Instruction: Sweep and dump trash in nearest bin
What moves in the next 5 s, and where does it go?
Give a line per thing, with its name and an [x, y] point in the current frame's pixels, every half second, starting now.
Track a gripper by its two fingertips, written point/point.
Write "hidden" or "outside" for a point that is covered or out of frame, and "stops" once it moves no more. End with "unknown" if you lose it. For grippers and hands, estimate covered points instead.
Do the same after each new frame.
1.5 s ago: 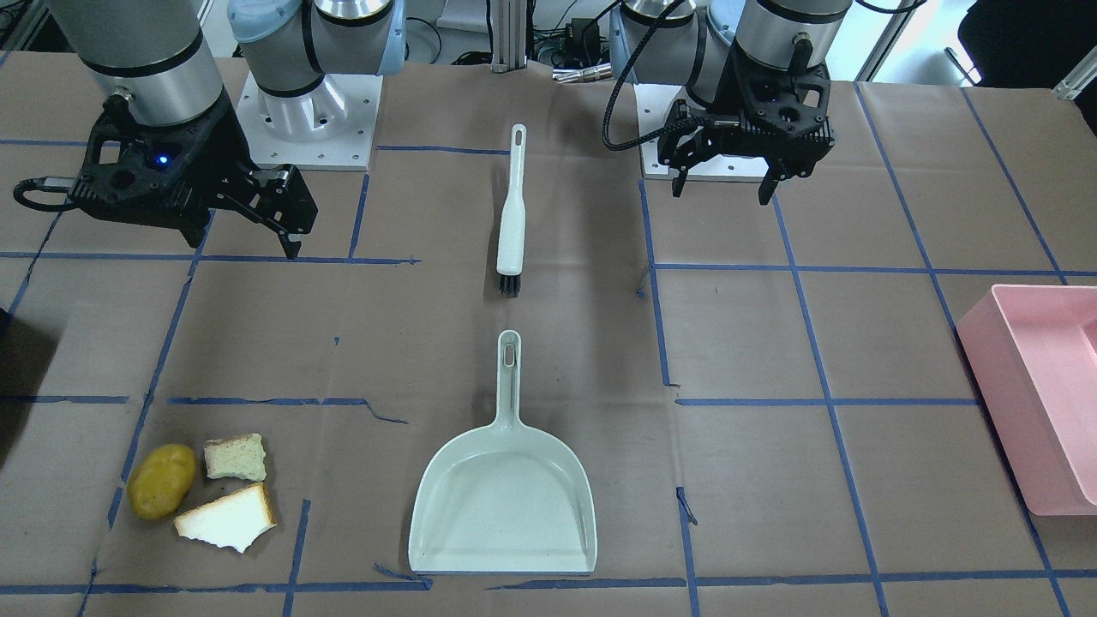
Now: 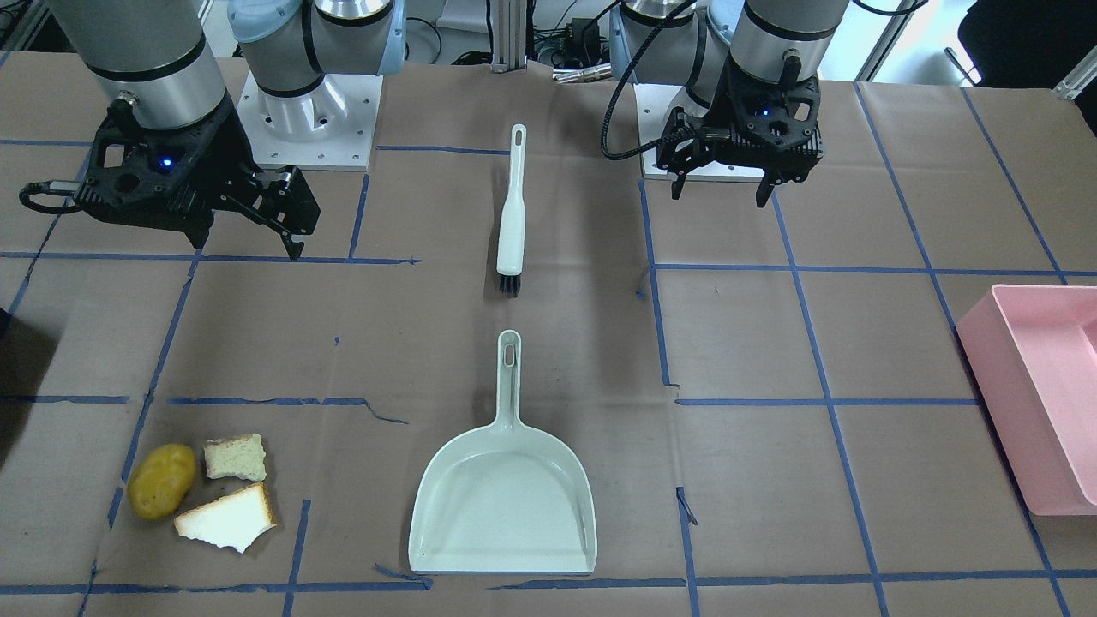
robot's left gripper: [756, 203]/[679, 195] [750, 206]/[675, 199] [729, 209]/[659, 203] [693, 185]/[629, 185] [636, 160]/[576, 161] [610, 160]/[553, 160] [568, 175]/[513, 170] [546, 176]/[492, 170] [548, 169]/[497, 169] [545, 169]/[500, 169] [530, 171]/[508, 171]

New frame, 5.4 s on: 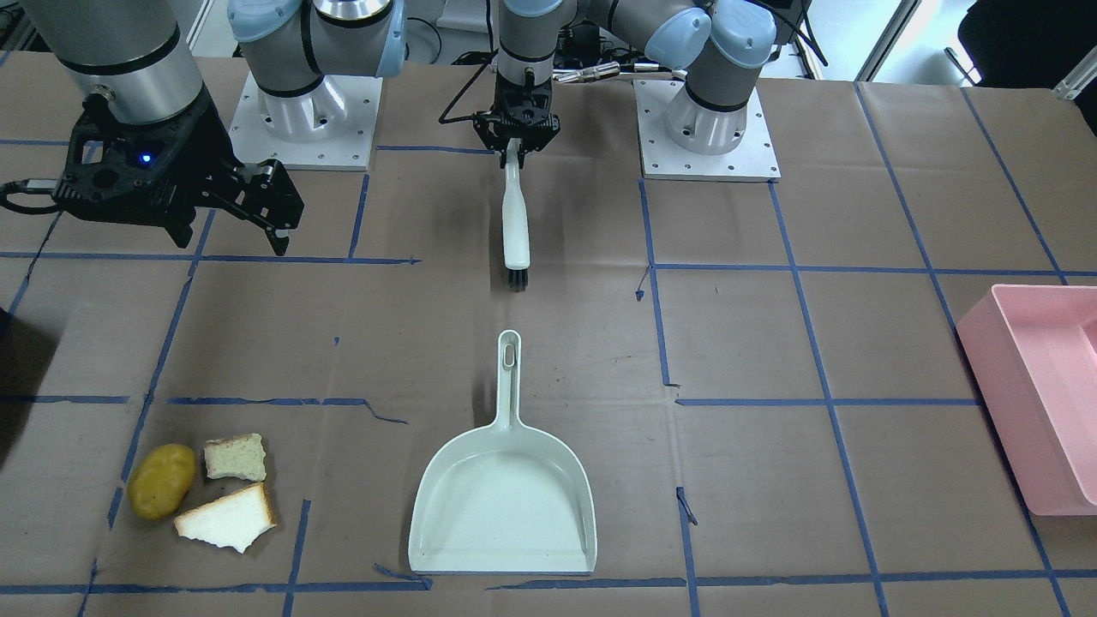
white hand brush: [514, 212] [550, 222] [586, 231] [621, 240] [656, 250] [690, 260] [700, 266] [702, 268] [699, 266] stops
robot's left gripper: [521, 164]/[506, 164] [529, 157]/[514, 156] [570, 161]/[553, 161] [620, 174]/[603, 174] [664, 185]/[646, 185] [689, 184]/[671, 185] [697, 190]/[679, 191] [695, 194]/[676, 195] [697, 189]/[678, 191] [693, 188]/[675, 189] [687, 188]/[669, 189]
robot's right gripper: [281, 249]/[194, 240] [281, 249]/[193, 241] [281, 251]/[193, 243] [291, 250]/[203, 242] [342, 260]/[256, 257] [411, 287]/[328, 286] [497, 333]/[417, 332] [548, 353]/[475, 351] [550, 368]/[482, 364] [542, 374]/[476, 368] [542, 379]/[478, 371]

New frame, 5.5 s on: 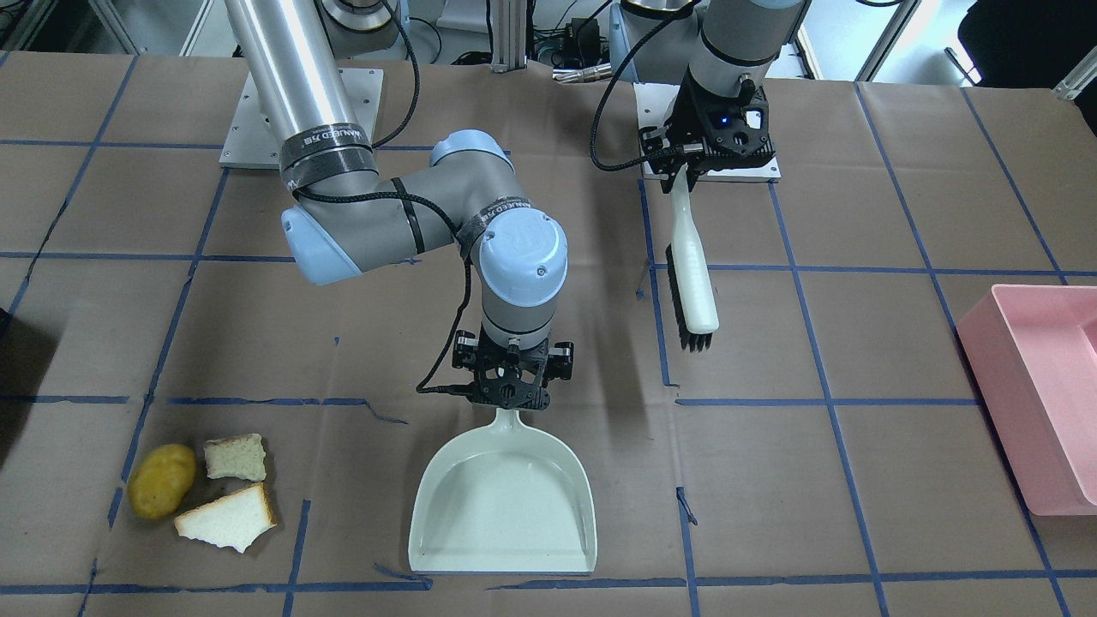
pale green dustpan: [504, 490] [504, 490] [502, 490] [497, 490] [490, 488] [483, 484] [469, 464] [431, 442] [349, 424] [236, 410] [144, 402]
robot's right gripper: [540, 381]/[479, 373] [538, 386]/[480, 378] [531, 388]/[484, 381] [519, 389]/[494, 386] [514, 391]/[492, 388] [509, 380]/[486, 377] [503, 353]/[478, 350] [476, 329]/[451, 326] [373, 301]/[345, 300] [245, 281]/[216, 287] [81, 279]/[50, 293]

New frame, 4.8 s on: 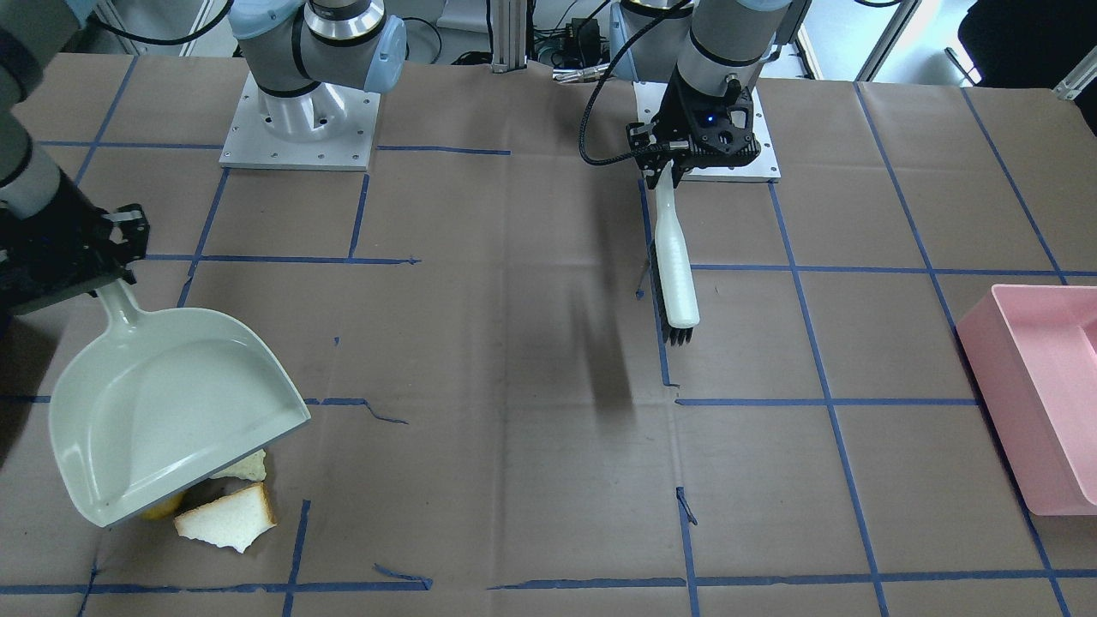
white hand brush: [672, 255] [670, 255] [669, 255] [611, 268] [538, 283] [455, 325] [364, 384] [334, 421] [316, 447] [296, 466] [266, 459]
pale green dustpan: [166, 401] [106, 403] [46, 404] [37, 414] [40, 427] [43, 439] [46, 450] [53, 453] [64, 455] [72, 458] [72, 459]
triangular white bread slice: [230, 518] [230, 518] [230, 518] [230, 518] [230, 518] [230, 518] [230, 518] [229, 518] [229, 518] [224, 517] [203, 515]
robot's left gripper: [671, 184]/[653, 184] [670, 183]/[652, 184] [669, 183]/[651, 183] [639, 180]/[622, 179] [561, 204]/[543, 201] [476, 253]/[458, 250] [402, 307]/[383, 304] [361, 348]/[342, 346] [345, 386]/[327, 384] [333, 398]/[316, 397] [298, 389]/[280, 389]
robot's right gripper: [138, 276]/[108, 286] outside outside outside outside outside outside outside outside stops

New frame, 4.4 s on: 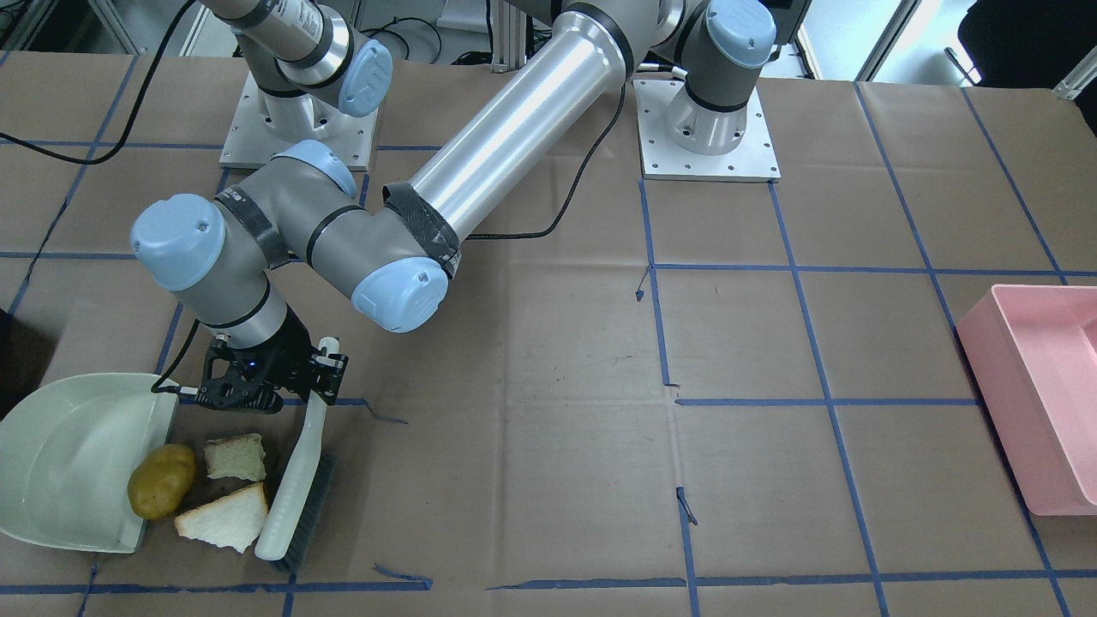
white hand brush: [302, 468] [272, 461] [235, 451] [185, 436] [135, 422] [119, 413] [120, 408] [166, 417] [211, 426] [296, 388] [394, 335]
pale green dustpan: [72, 458] [72, 459] [74, 459] [79, 459] [85, 459] [88, 458] [92, 458] [98, 458] [103, 459] [109, 459] [115, 458]
yellow potato: [163, 480] [162, 478] [150, 474] [116, 466] [83, 459] [83, 453] [90, 449] [99, 449] [109, 449] [115, 448] [119, 447]
small bread chunk: [235, 458] [228, 453] [208, 444] [165, 425] [122, 405] [127, 402] [137, 401] [142, 403] [148, 404] [154, 403] [160, 401]
triangular white bread slice: [228, 518] [207, 516] [181, 512] [144, 507] [107, 501] [104, 492] [108, 487] [122, 495] [135, 503] [142, 506] [145, 506]
robot's left gripper: [336, 398]/[319, 397] [306, 391]/[288, 391] [264, 375]/[245, 374] [201, 339]/[180, 338] [157, 316]/[134, 315] [129, 300]/[105, 299] [118, 293]/[94, 293] [156, 331]/[132, 334] [213, 345]/[192, 349] [291, 310]/[270, 313] [401, 252]/[382, 255]

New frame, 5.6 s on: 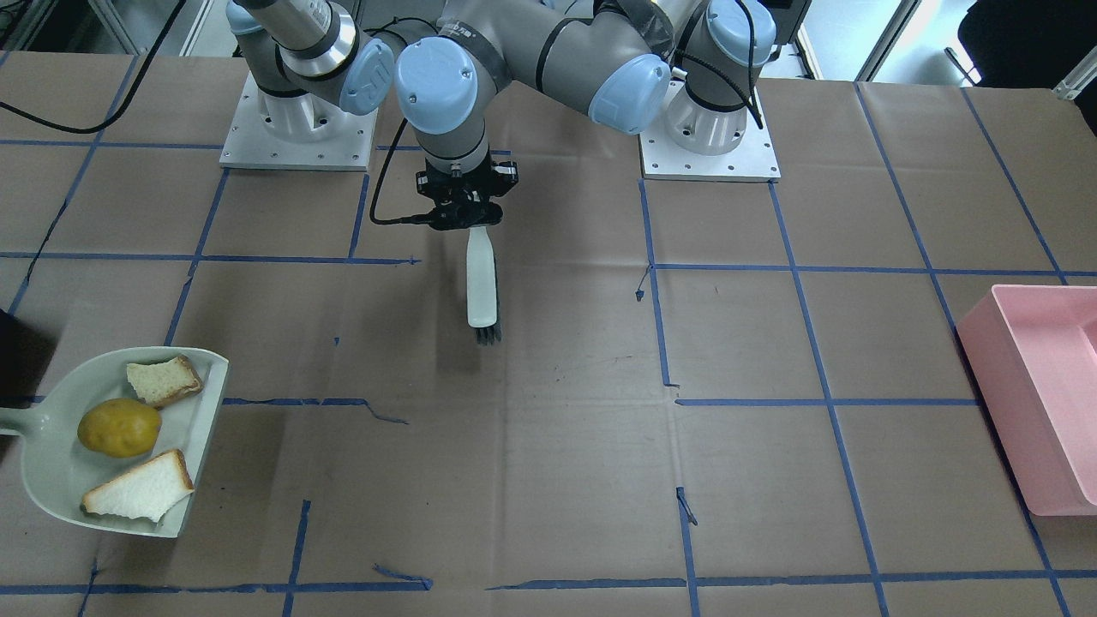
white hand brush: [480, 271] [489, 240] [497, 211] [499, 208] [500, 206] [498, 211] [497, 215] [497, 219] [499, 222] stops
pale green dustpan: [113, 439] [102, 409] [89, 379] [43, 364] [3, 351] hidden hidden hidden hidden hidden hidden
yellow potato: [118, 427] [106, 396] [91, 366] [42, 353] [0, 343] hidden hidden hidden hidden hidden hidden
small bread chunk: [163, 381] [156, 350] [145, 321] [93, 309] [48, 298] hidden hidden hidden hidden hidden hidden
triangular white bread slice: [142, 488] [128, 461] [110, 434] [51, 421] [0, 410] hidden hidden hidden hidden hidden hidden
robot's left gripper: [486, 202]/[470, 204] [516, 175]/[501, 177] [508, 151]/[493, 152] [509, 142]/[495, 142] [510, 145]/[496, 145] [509, 148]/[494, 148] [504, 157]/[489, 157] [505, 161]/[490, 161] [509, 165]/[494, 165] [511, 166]/[494, 166] [519, 165]/[486, 166]

